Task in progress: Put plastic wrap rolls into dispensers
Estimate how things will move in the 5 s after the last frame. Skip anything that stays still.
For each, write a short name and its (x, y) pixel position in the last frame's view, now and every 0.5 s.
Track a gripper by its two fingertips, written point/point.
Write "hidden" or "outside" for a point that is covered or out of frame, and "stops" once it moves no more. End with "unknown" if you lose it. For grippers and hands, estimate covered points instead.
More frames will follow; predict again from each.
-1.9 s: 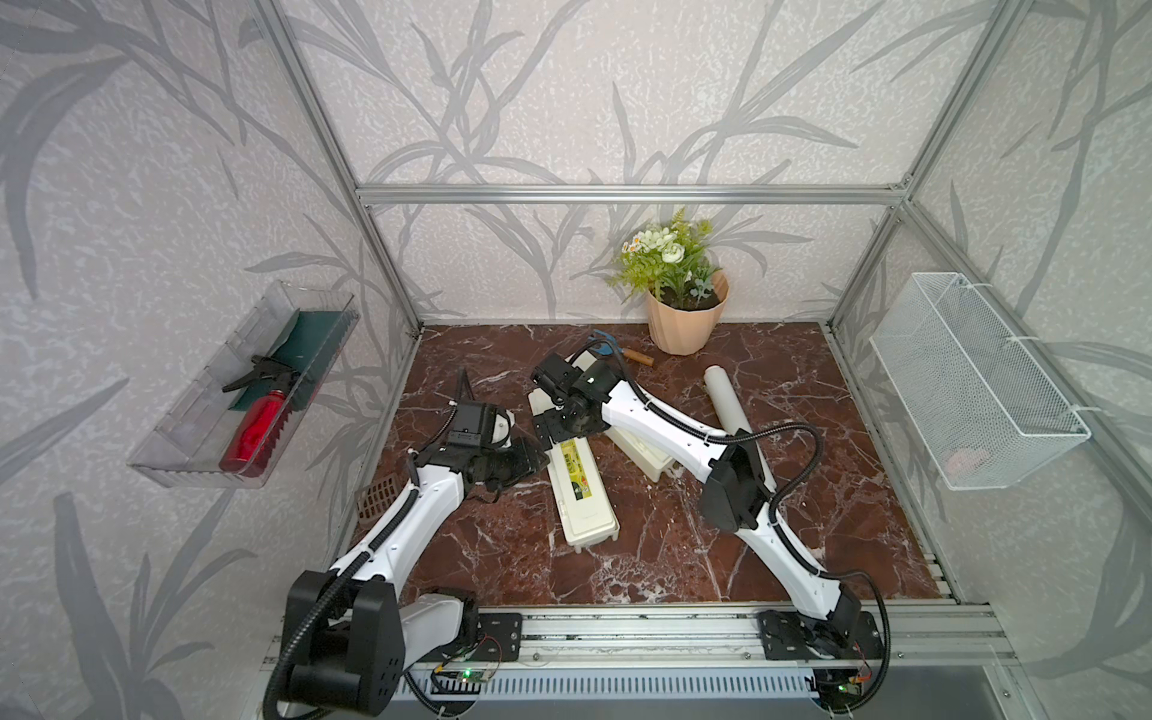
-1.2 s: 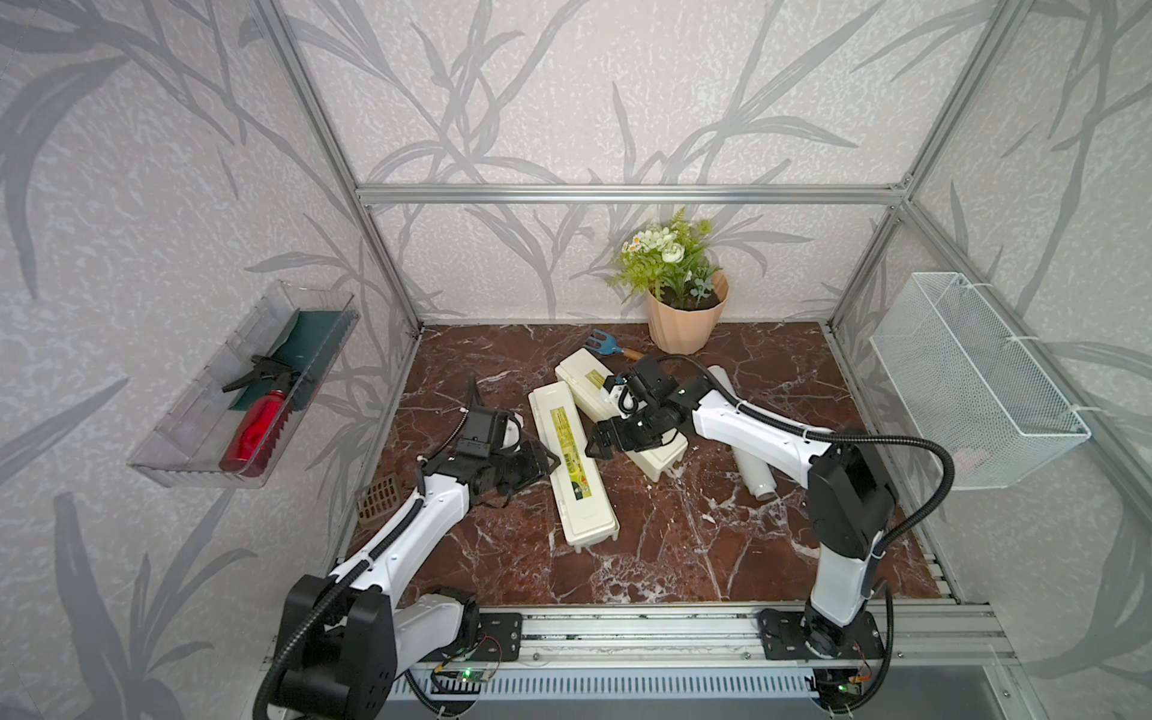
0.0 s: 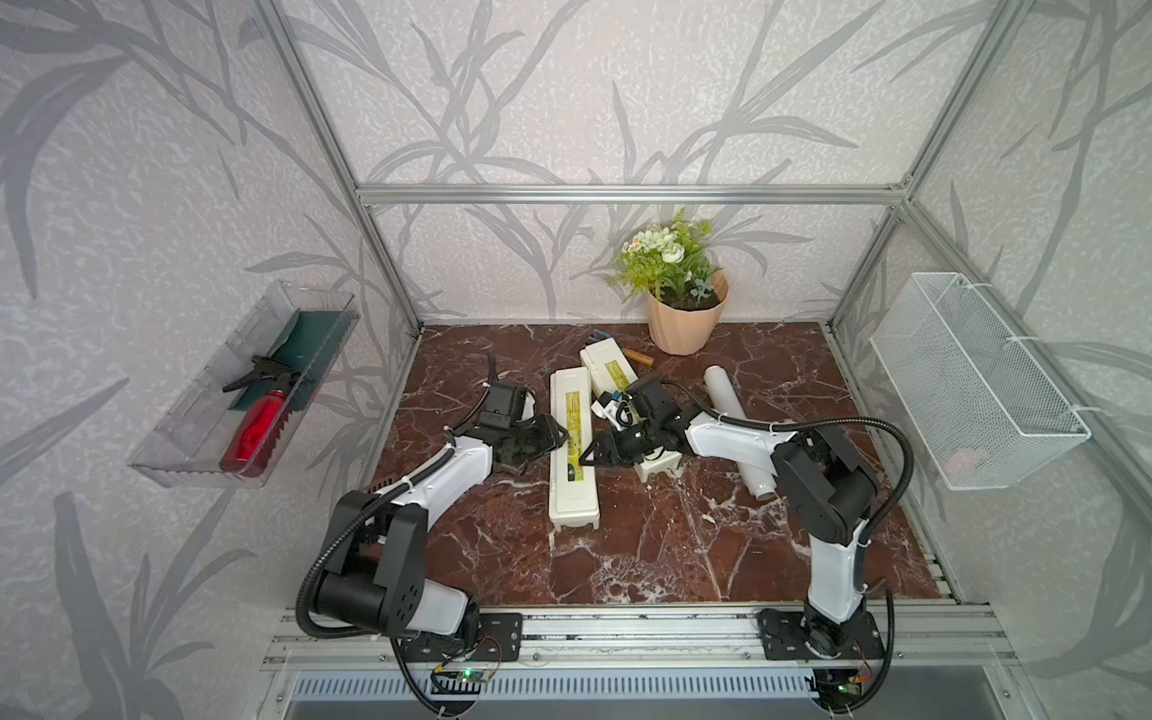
cream dispenser with hinged lid: (572, 446) (563, 448) (553, 450) (546, 452) (546, 452) (549, 451) (551, 449) (549, 446) stops
robot's left gripper: (553, 446)/(569, 438) (552, 459)/(569, 451) (545, 462)/(564, 454) (525, 468)/(543, 458) (525, 469)/(544, 458) (526, 464)/(545, 454) (529, 454)/(549, 444) (522, 413)/(541, 404) (526, 405)/(544, 396) (525, 400)/(543, 391) (522, 391)/(540, 383)
robot's right gripper: (579, 464)/(590, 465) (577, 470)/(593, 468) (567, 477)/(582, 476) (550, 484)/(570, 481) (553, 481)/(566, 482) (550, 475)/(571, 474) (551, 424)/(573, 427) (548, 408)/(570, 413) (551, 389)/(564, 395) (546, 389)/(564, 397) (546, 384)/(556, 389)

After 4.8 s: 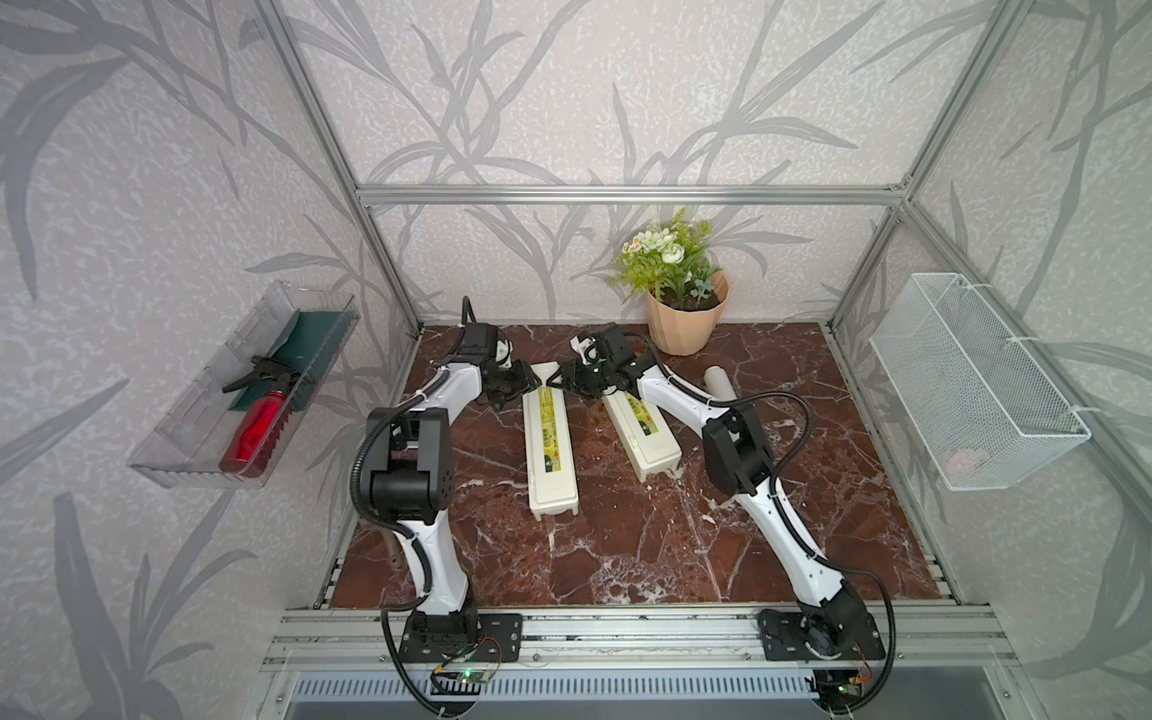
robot's left gripper: (524, 393)/(541, 384) (523, 392)/(541, 384) (530, 383)/(549, 379) (531, 383)/(552, 380) (523, 398)/(565, 395) (524, 434)/(563, 431) (528, 432)/(565, 431) stops
robot's right gripper: (545, 385)/(558, 391) (548, 387)/(559, 393) (553, 394)/(566, 400) (548, 404)/(569, 410) (570, 406)/(601, 413) (585, 391)/(614, 397) (587, 399)/(611, 404) (583, 408)/(607, 413) (583, 412)/(594, 414) (572, 416)/(577, 417) (565, 410)/(570, 410)

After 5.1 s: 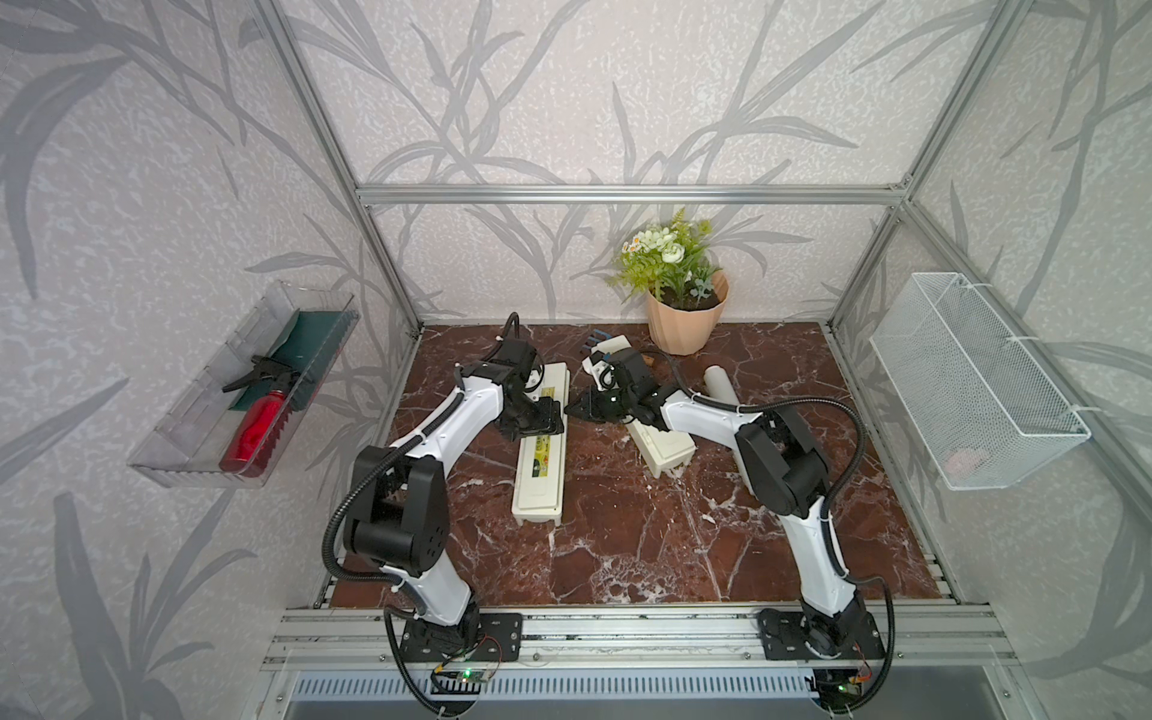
cream dispenser base: (643, 407) (643, 407) (643, 407) (643, 407) (643, 407) (638, 407) (626, 407) (617, 406) stops
cream dispenser lid with yellow label: (644, 401) (644, 401) (644, 401) (644, 401) (644, 401) (639, 401) (627, 401) (617, 401) stops
robot's left gripper: (532, 433)/(562, 430) (533, 430)/(562, 425) (518, 410)/(559, 403) (472, 385)/(518, 373) (517, 389)/(559, 378) (544, 391)/(584, 376) (533, 376)/(574, 362) (524, 371)/(563, 359) stops
robot's right gripper: (563, 411)/(567, 412) (557, 412)/(560, 413) (537, 411)/(540, 413) (515, 414)/(522, 416) (592, 376)/(623, 375) (627, 408)/(662, 399) (609, 419)/(645, 407) (601, 415)/(638, 399) (597, 393)/(633, 378) (587, 390)/(622, 376) (589, 400)/(622, 385)

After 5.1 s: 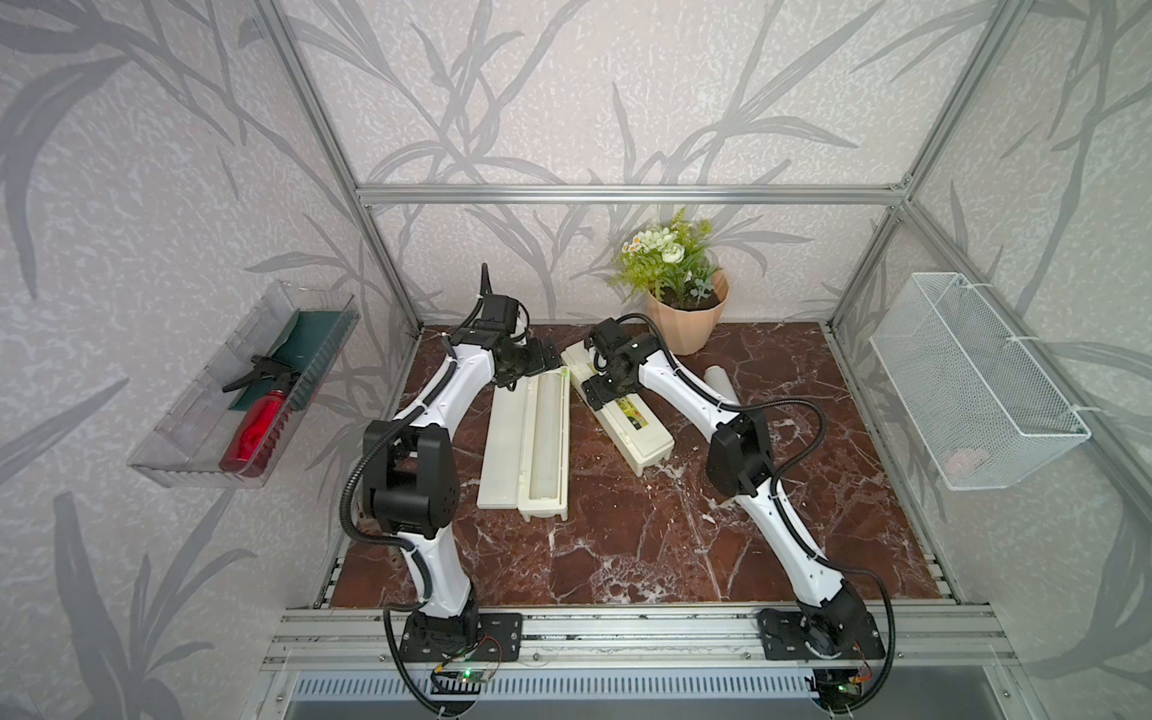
cream dispenser base: (617, 407) (638, 427) (643, 433) (640, 423) (645, 399) (644, 383) (650, 392) (650, 396) (652, 394) (655, 392) (664, 392)
cream dispenser lid with yellow label: (617, 401) (639, 422) (645, 427) (643, 418) (650, 391) (651, 371) (656, 379) (657, 384) (659, 381) (662, 380) (670, 380)
robot's left gripper: (522, 373)/(560, 360) (524, 371)/(562, 359) (526, 369)/(564, 358) (529, 361)/(565, 358) (545, 367)/(571, 388) (561, 351)/(581, 383) (576, 352)/(590, 386) (597, 360)/(608, 395) (601, 363)/(611, 396) stops
robot's right gripper: (592, 401)/(622, 386) (624, 441)/(655, 417) (608, 424)/(638, 402) (608, 420)/(632, 401) (618, 387)/(637, 369) (624, 387)/(628, 361) (632, 402)/(629, 372) (638, 410)/(630, 380) (638, 408)/(630, 378) (633, 404)/(630, 370) (635, 403)/(640, 360)

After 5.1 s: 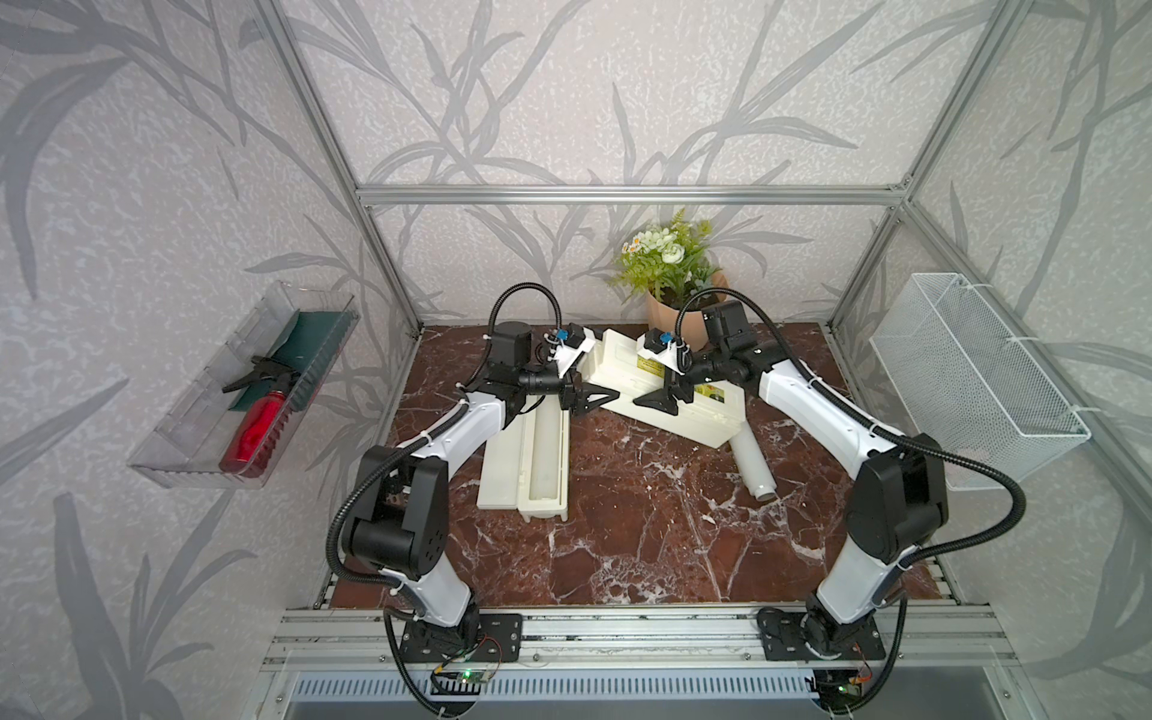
cream dispenser base: (666, 392) (666, 391) (661, 398) (649, 402) (635, 392) (626, 369) (626, 369) (631, 372) (642, 380) (646, 383) (649, 385)
cream dispenser lid with yellow label: (671, 380) (671, 380) (670, 386) (673, 384) (678, 396) (671, 443) (671, 454) (668, 473) stops
white plastic wrap roll: (740, 432) (740, 432) (740, 432) (740, 432) (740, 432) (740, 432) (751, 430) (758, 429) stops
robot's left gripper: (608, 362)/(618, 392) (612, 359)/(622, 391) (614, 363)/(622, 397) (607, 369)/(615, 403) (587, 360)/(599, 393) (579, 340)/(595, 368) (579, 339)/(595, 367) (582, 341)/(597, 370) (601, 357)/(613, 388) (604, 360)/(617, 392) (604, 364)/(617, 396)
robot's right gripper: (633, 401)/(639, 358) (621, 398)/(623, 358) (625, 397)/(625, 365) (629, 394)/(626, 364) (638, 375)/(644, 348) (630, 456)/(627, 421) (632, 480)/(624, 441) (629, 490)/(621, 448) (643, 428)/(647, 390) (632, 414)/(633, 400) (648, 410)/(650, 384)

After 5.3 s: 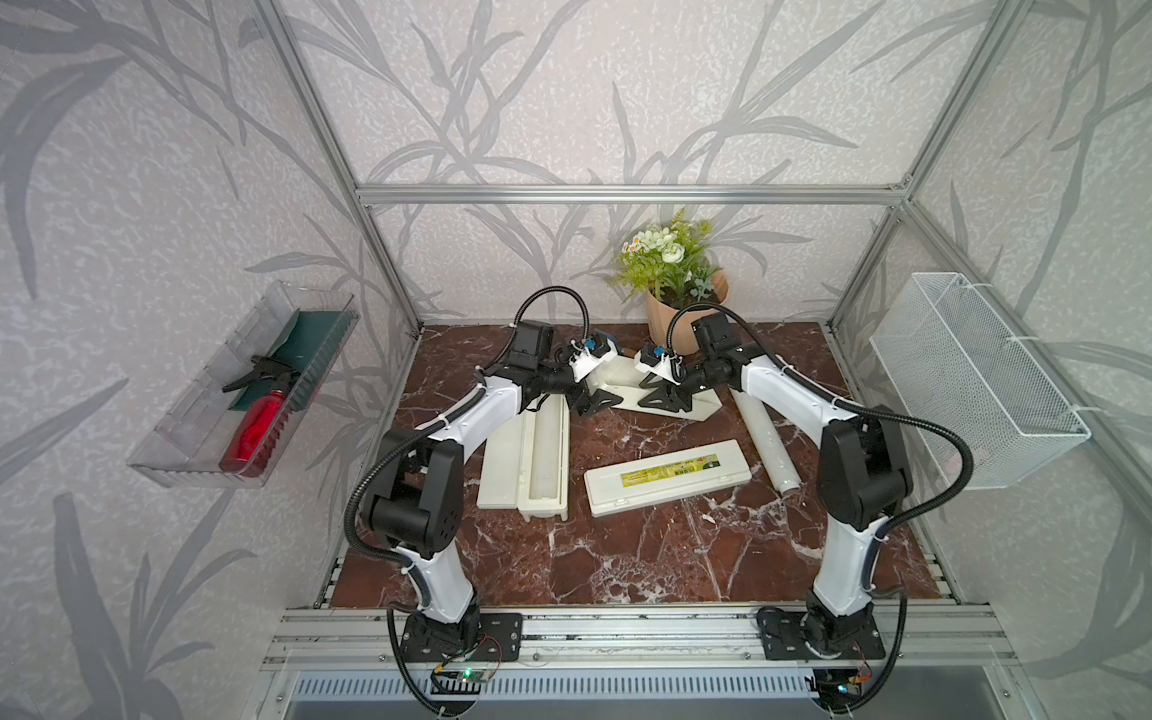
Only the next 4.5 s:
cream dispenser base: (652, 387) (660, 399) (668, 414) stops
white plastic wrap roll: (761, 427) (761, 427) (761, 427) (761, 427) (763, 426) (766, 423) (753, 403) (735, 379) (692, 366) (673, 378)
robot's left gripper: (609, 368)/(621, 400) (593, 368)/(612, 401) (557, 363)/(583, 391) (560, 351)/(586, 366) (567, 344)/(596, 355) (564, 348)/(594, 358) (564, 347)/(596, 359) (563, 349)/(594, 361) (539, 349)/(572, 358) (524, 353)/(559, 362)
robot's right gripper: (640, 404)/(641, 386) (641, 410)/(641, 409) (651, 439)/(649, 420) (698, 384)/(712, 367) (751, 418)/(777, 415) (750, 420)/(774, 419) (754, 410)/(774, 406) (746, 384)/(764, 372) (681, 371)/(688, 348) (668, 394)/(668, 370)

